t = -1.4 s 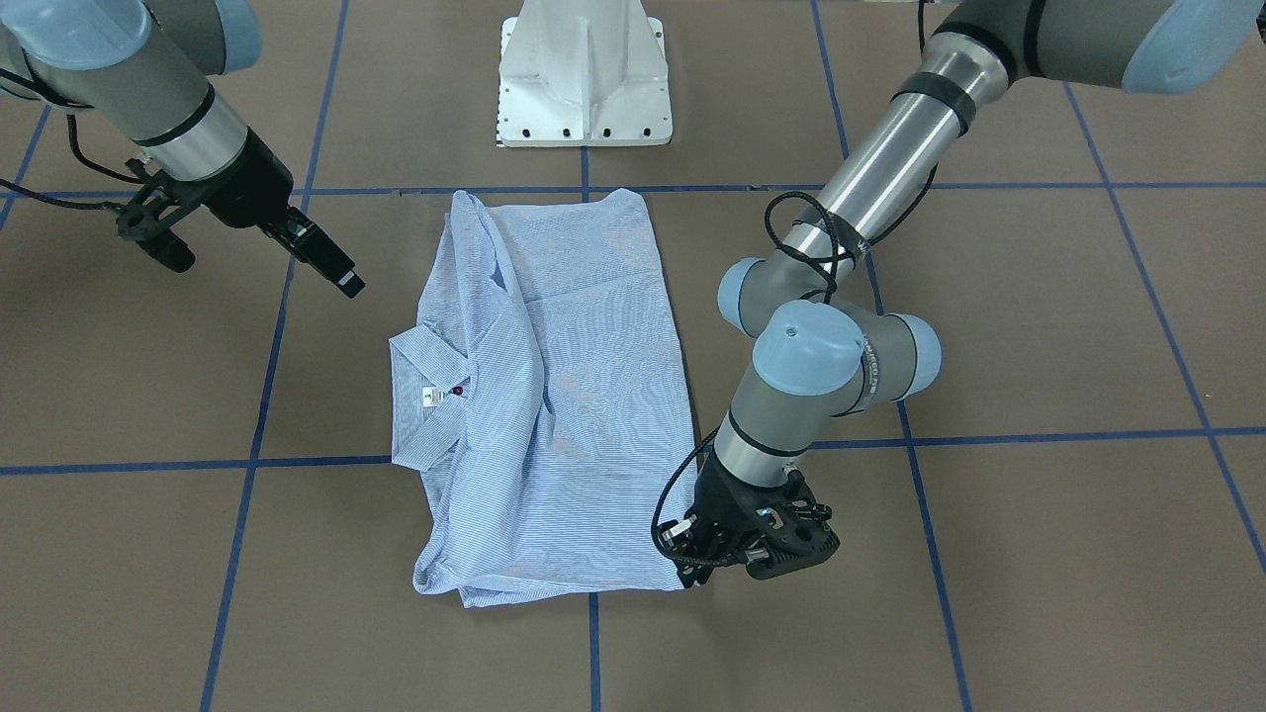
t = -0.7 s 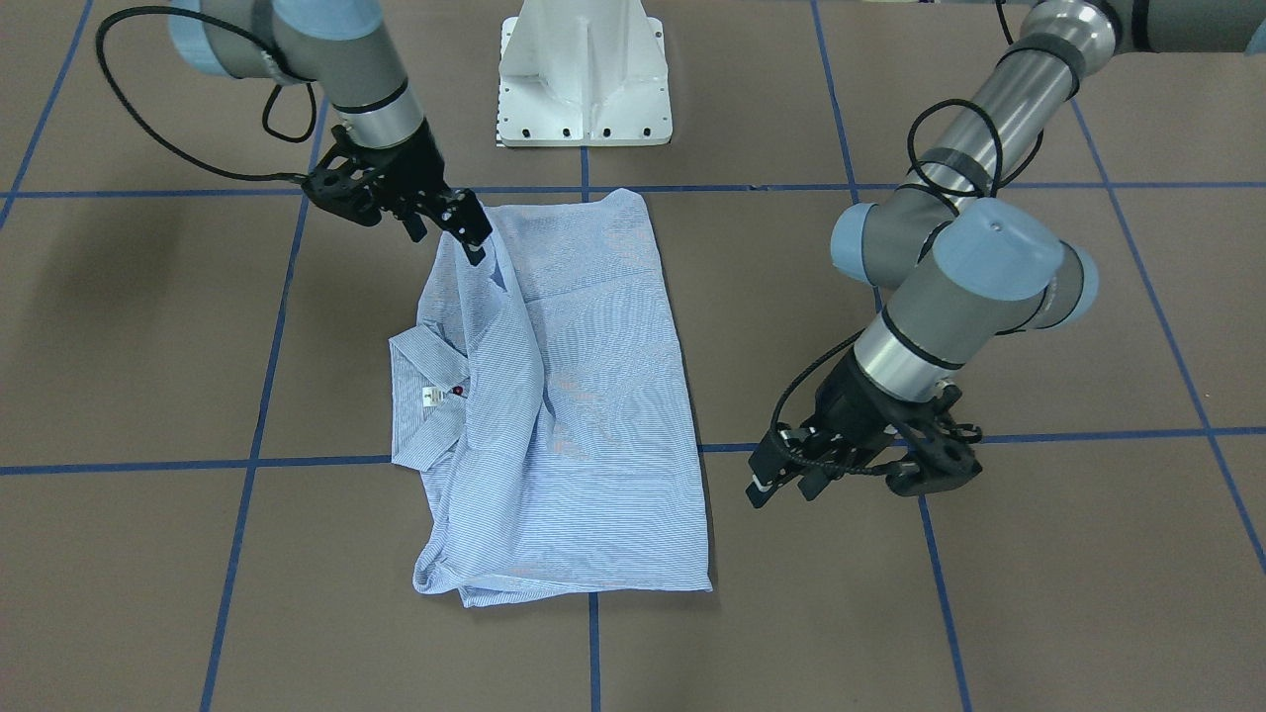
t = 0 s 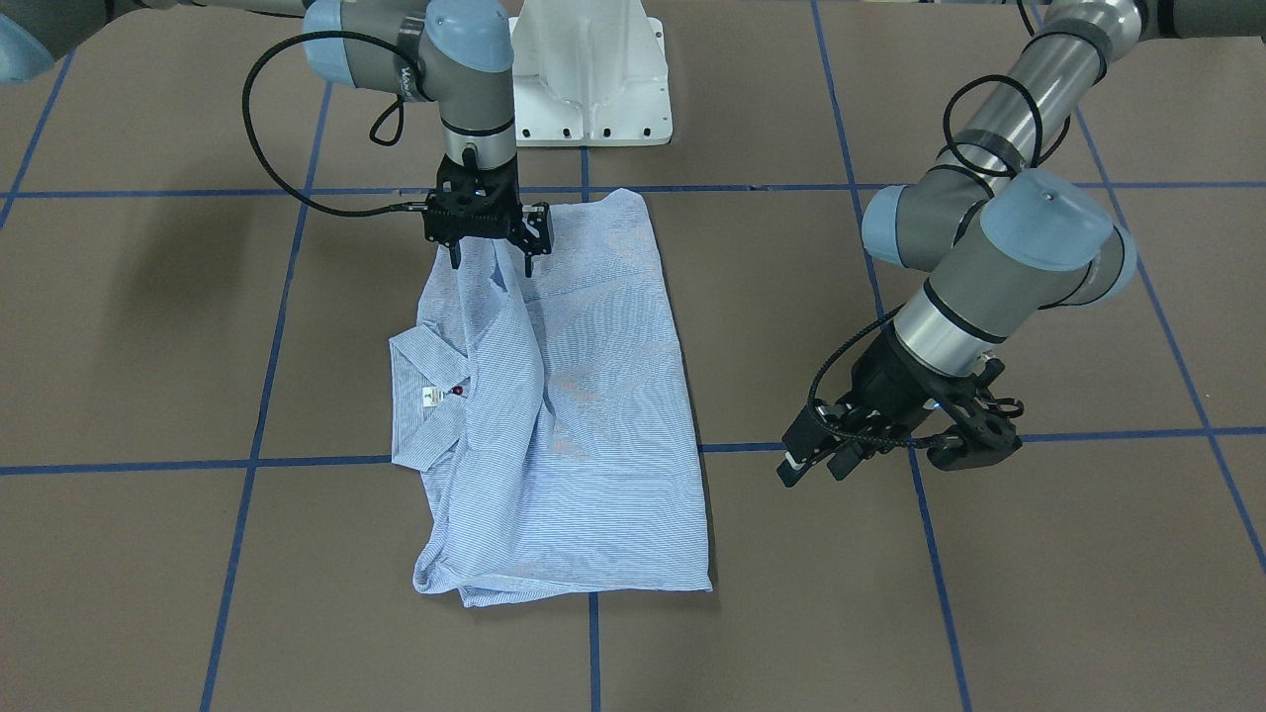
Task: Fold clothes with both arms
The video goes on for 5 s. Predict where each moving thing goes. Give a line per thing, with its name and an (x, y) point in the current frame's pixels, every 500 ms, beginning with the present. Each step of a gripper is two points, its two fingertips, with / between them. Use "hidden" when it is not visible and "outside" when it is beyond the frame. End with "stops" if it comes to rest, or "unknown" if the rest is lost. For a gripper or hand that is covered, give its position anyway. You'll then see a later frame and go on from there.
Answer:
robot's right gripper: (526, 273)/(460, 266) (494, 302)/(426, 298) (416, 295)/(345, 291) (368, 270)/(296, 264) (454, 248)/(395, 229) (492, 228)/(453, 200) (486, 239)/(451, 210) (479, 244)/(451, 220) (476, 242)/(458, 227) (470, 228)/(469, 228) (474, 222)/(473, 222)

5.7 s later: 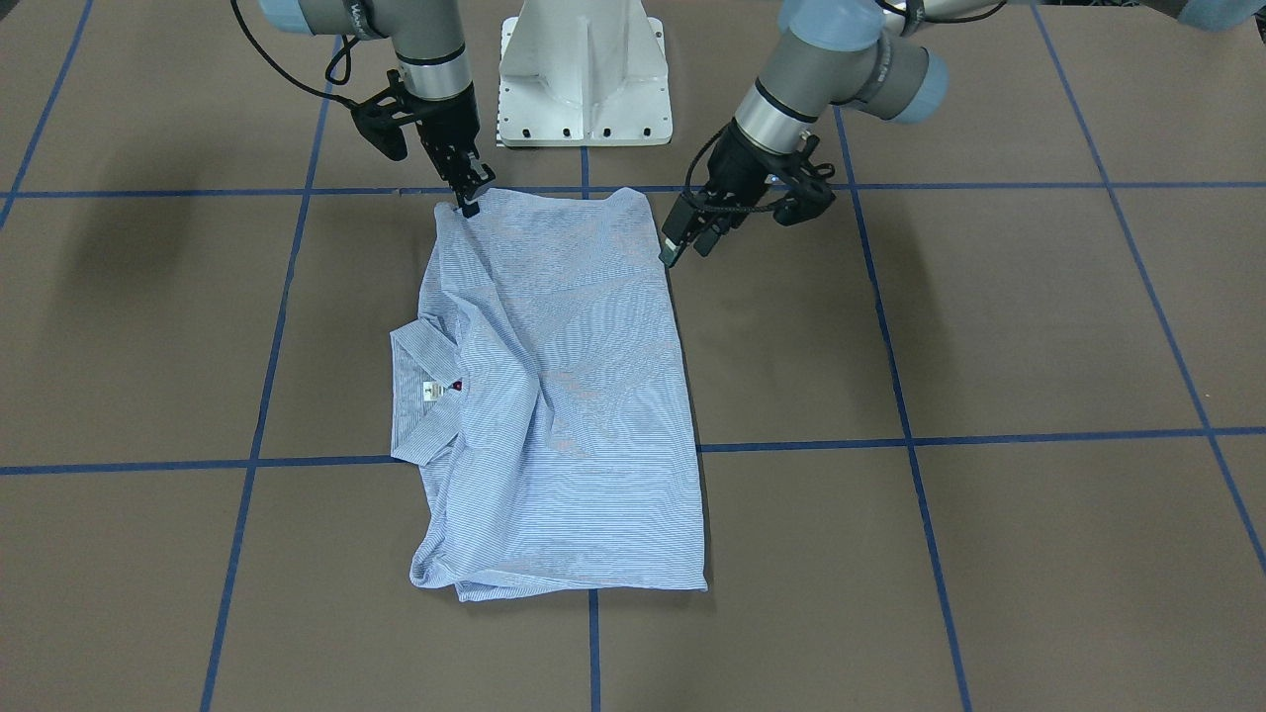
light blue striped shirt: (554, 398) (554, 398) (554, 398) (554, 398) (553, 361) (552, 318) (556, 331) (559, 375) (558, 393) (556, 412) (556, 415)
robot's left gripper: (698, 258)/(665, 268) (663, 217)/(633, 228) (650, 212)/(627, 221) (633, 213)/(629, 215) (640, 155)/(640, 155) (647, 107)/(647, 107) (660, 235)/(660, 235) (685, 345)/(685, 345) (689, 452)/(689, 452) (770, 500)/(729, 520) (859, 499)/(809, 512)
robot's right gripper: (471, 216)/(470, 215) (471, 215)/(470, 214) (471, 215)/(469, 214) (471, 215)/(470, 214) (467, 163)/(466, 162) (441, 122)/(440, 121) (427, 238)/(426, 236) (458, 366)/(457, 364) (464, 445)/(462, 443) (437, 526)/(395, 496) (325, 568)/(252, 532)

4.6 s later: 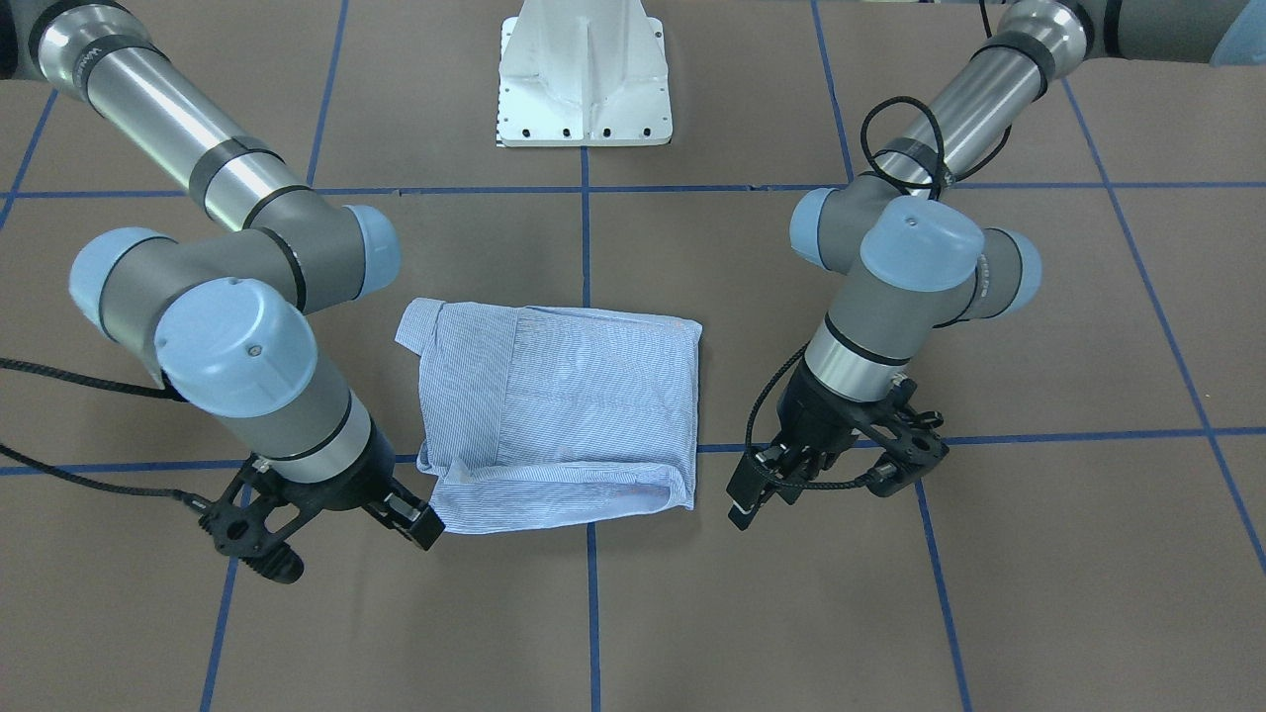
robot's left gripper: (783, 502)/(738, 524) (897, 498)/(845, 506) (1144, 489)/(1079, 475) outside/(1264, 421) outside outside outside outside stops
robot's right gripper: (423, 536)/(372, 501) (289, 575)/(214, 541) (91, 579)/(5, 561) outside outside outside outside outside outside outside outside

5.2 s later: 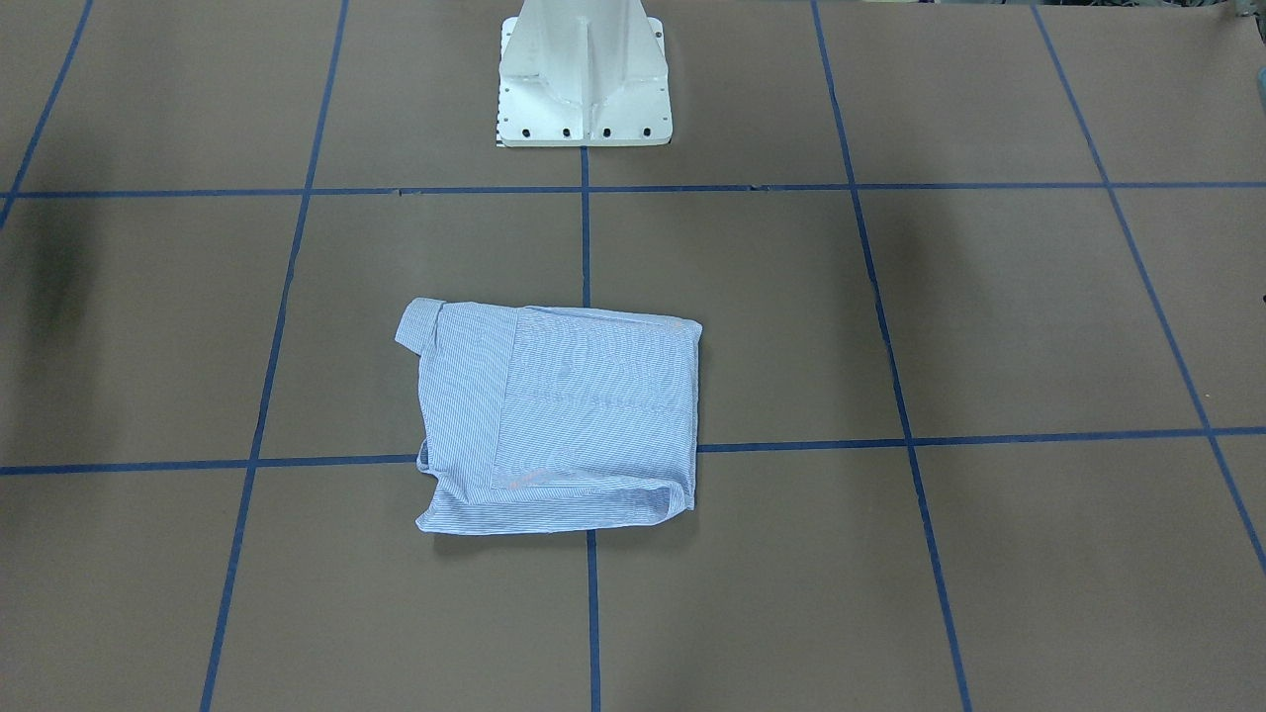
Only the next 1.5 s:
robot's left gripper: outside outside/(1262, 289) outside/(1246, 265) outside/(1231, 259)

